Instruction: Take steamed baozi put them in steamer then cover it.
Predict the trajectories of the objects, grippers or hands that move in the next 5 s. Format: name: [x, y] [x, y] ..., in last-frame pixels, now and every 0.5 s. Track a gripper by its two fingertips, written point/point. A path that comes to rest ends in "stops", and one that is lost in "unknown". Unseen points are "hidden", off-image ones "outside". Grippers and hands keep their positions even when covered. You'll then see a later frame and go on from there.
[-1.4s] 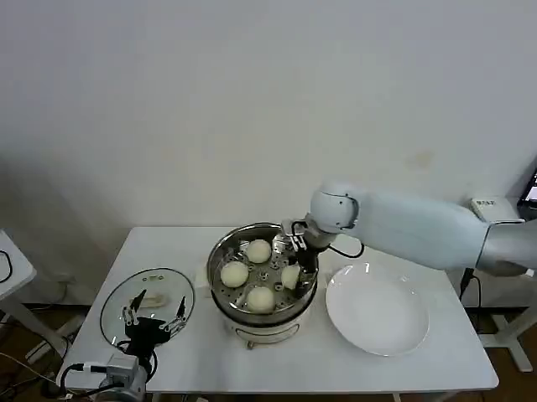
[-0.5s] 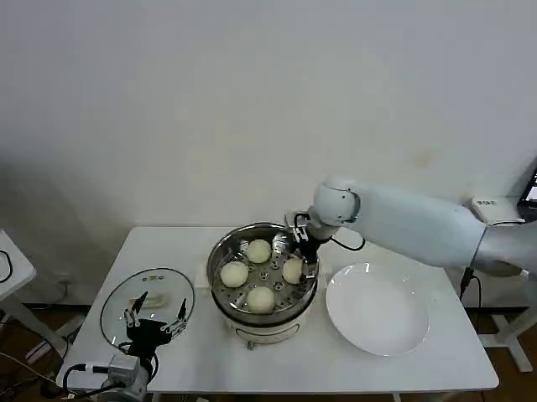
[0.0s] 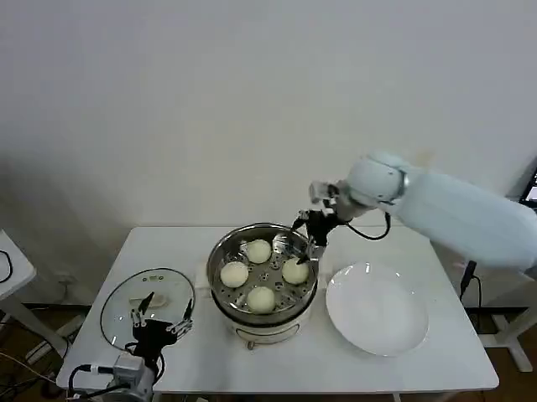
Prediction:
robot's left gripper: [157, 288]/[191, 294] [160, 294]/[193, 299] [159, 293]/[192, 298] [154, 288]/[187, 294] [139, 284]/[171, 294] [141, 282]/[159, 299] [144, 289]/[153, 308] [143, 284]/[150, 302] [145, 279]/[151, 297] [145, 274]/[153, 291] [143, 274]/[151, 288]
robot's right gripper: [292, 262]/[288, 233] [300, 211]/[310, 180] [342, 201]/[367, 178] [374, 267]/[402, 258] [377, 293]/[406, 287] [386, 288]/[416, 284] [390, 287]/[420, 284] [391, 290]/[421, 287] [391, 292]/[421, 289] [391, 296]/[421, 293] [389, 298]/[419, 295]

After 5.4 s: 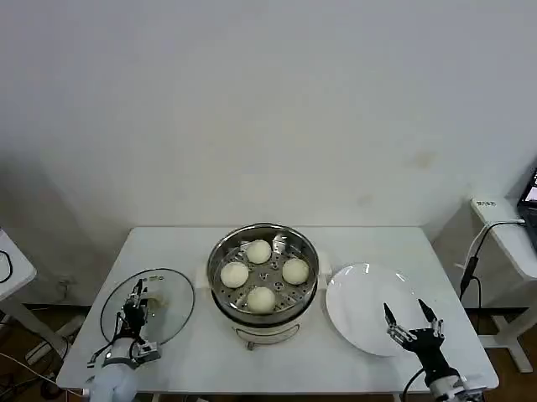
glass lid with white handle: [148, 309] [146, 310] [135, 300] [118, 273] [143, 259] [196, 257] [249, 255] [258, 262] [263, 265] stops
robot's left gripper: [147, 281]/[150, 287] [149, 287]/[149, 287] [139, 280]/[139, 280] [111, 250]/[111, 250] [138, 220]/[138, 220] [204, 218]/[204, 218] [250, 226]/[250, 226] [265, 233]/[265, 233] [267, 235]/[267, 235] [266, 237]/[266, 237] [264, 241]/[264, 241]
robot's right gripper: [388, 298]/[418, 296] [387, 296]/[417, 293] [389, 289]/[419, 286] [392, 287]/[422, 284] [394, 294]/[425, 291] [394, 294]/[425, 292] [395, 292]/[426, 290] [392, 293]/[423, 291] [391, 292]/[421, 291] stops

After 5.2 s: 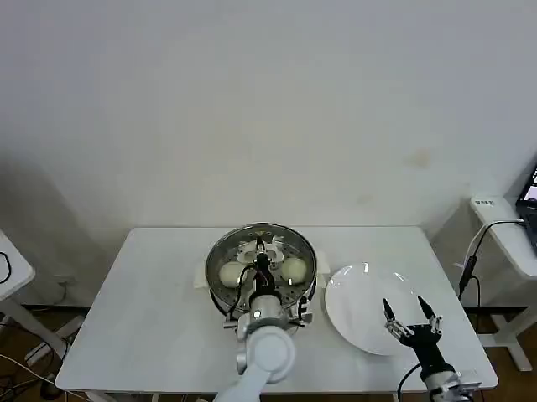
robot's left gripper: [264, 240]/[264, 241] [266, 229]/[268, 251] [267, 227]/[270, 249] [262, 233]/[265, 254] [254, 239]/[259, 261] [206, 233]/[227, 255] [159, 268]/[191, 282] [145, 306]/[178, 314] [140, 318]/[175, 325] [139, 321]/[174, 328] [137, 321]/[172, 328]
robot's right gripper: [388, 294]/[417, 293] [388, 295]/[417, 293] [388, 296]/[417, 294] [387, 298]/[416, 296] [386, 301]/[416, 298] [382, 303]/[411, 300] [377, 306]/[406, 302] [375, 304]/[404, 299] [371, 306]/[400, 300] [368, 304]/[397, 297] [365, 306]/[393, 297]

